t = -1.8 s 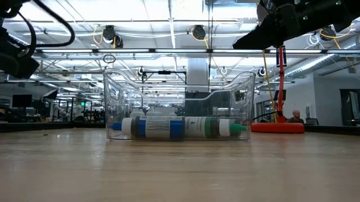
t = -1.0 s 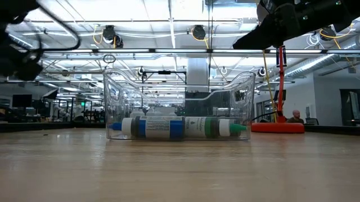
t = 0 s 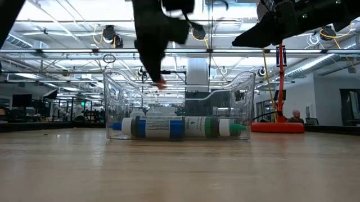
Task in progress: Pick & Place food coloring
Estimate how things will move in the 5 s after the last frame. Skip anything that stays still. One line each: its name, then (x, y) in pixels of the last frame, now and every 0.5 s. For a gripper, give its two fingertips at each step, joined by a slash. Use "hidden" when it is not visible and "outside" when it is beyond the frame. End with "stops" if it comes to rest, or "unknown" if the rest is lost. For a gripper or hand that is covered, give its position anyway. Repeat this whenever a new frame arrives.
small red food coloring bottle: (159, 82) (161, 109) (161, 113) hidden hidden hidden hidden hidden hidden hidden hidden
robot's left gripper: (158, 82)/(158, 80) (156, 110)/(155, 109) (157, 115)/(158, 114) (156, 126)/(157, 126) (156, 126)/(158, 124) (158, 97)/(161, 93) (63, 64)/(59, 62) outside outside outside outside

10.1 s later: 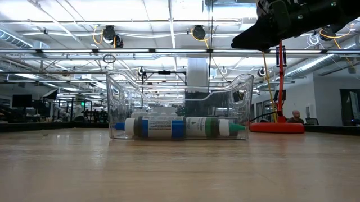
small orange food coloring bottle: hidden hidden hidden hidden hidden (80, 126) (53, 127) stops
robot's left gripper: outside outside outside outside outside outside outside (19, 76)/(28, 80) (66, 95)/(78, 95) (54, 119)/(63, 123) (60, 116)/(70, 120)
robot's right gripper: (232, 37)/(233, 41) (231, 34)/(232, 39) (233, 39)/(233, 44) (233, 38)/(233, 42) (233, 38)/(234, 43) (234, 40)/(234, 45) (232, 46)/(232, 50) (231, 43)/(231, 47) (231, 44)/(231, 48) (232, 47)/(232, 51) (233, 50)/(233, 54)

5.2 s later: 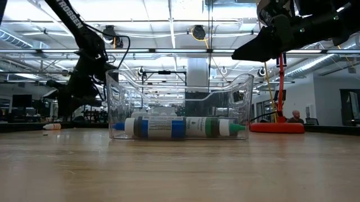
small orange food coloring bottle: (53, 127) (53, 127) (53, 127) (55, 127) (56, 127) (56, 127) (58, 127) (59, 126) stops
robot's left gripper: (61, 118)/(65, 120) (44, 121)/(44, 122) (47, 126)/(47, 127) (67, 129)/(67, 129) (69, 106)/(69, 106) (51, 118)/(51, 118) (57, 126)/(57, 126) (77, 124)/(77, 124) (71, 117)/(81, 121) (66, 119)/(77, 126) (69, 121)/(69, 121)
robot's right gripper: (233, 50)/(233, 54) (235, 47)/(234, 52) (236, 44)/(235, 49) (237, 43)/(235, 48) (237, 42)/(235, 47) (237, 41)/(235, 46) (240, 37)/(237, 43) stops

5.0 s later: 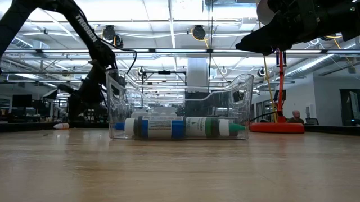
small orange food coloring bottle: (62, 126) (62, 126) (63, 126) (67, 126) (67, 126) (68, 126) (68, 126) (66, 126) (66, 126) (68, 126) (73, 126)
robot's left gripper: (69, 121)/(69, 121) (60, 118)/(60, 118) (55, 122)/(55, 122) (69, 131)/(69, 131) (84, 119)/(86, 120) (66, 120)/(76, 127) (62, 124)/(70, 130) (63, 126)/(72, 133) (70, 128)/(80, 133) (76, 130)/(86, 133) (82, 117)/(93, 120)

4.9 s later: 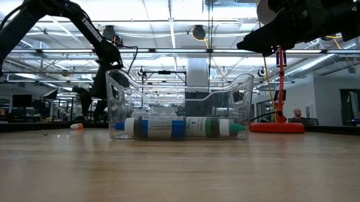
small orange food coloring bottle: (76, 126) (61, 126) (59, 126) (61, 126) (59, 126) (60, 126) (60, 126) (60, 126) (65, 126) (74, 126) (75, 126)
robot's left gripper: (84, 116)/(94, 120) (71, 127)/(82, 131) (76, 112)/(86, 114) (64, 117)/(74, 122) (52, 118)/(59, 127) (53, 117)/(59, 126) (57, 122)/(58, 122) (55, 121)/(55, 121) (61, 126)/(61, 126) (63, 122)/(63, 122) (60, 123)/(61, 123)
robot's right gripper: (242, 35)/(238, 42) (242, 36)/(238, 42) (242, 35)/(238, 42) (242, 34)/(238, 41) (245, 30)/(239, 38) (247, 27)/(241, 36) (247, 25)/(240, 34) (253, 19)/(244, 29) (260, 11)/(249, 23) (262, 9)/(251, 22) (266, 6)/(254, 20)

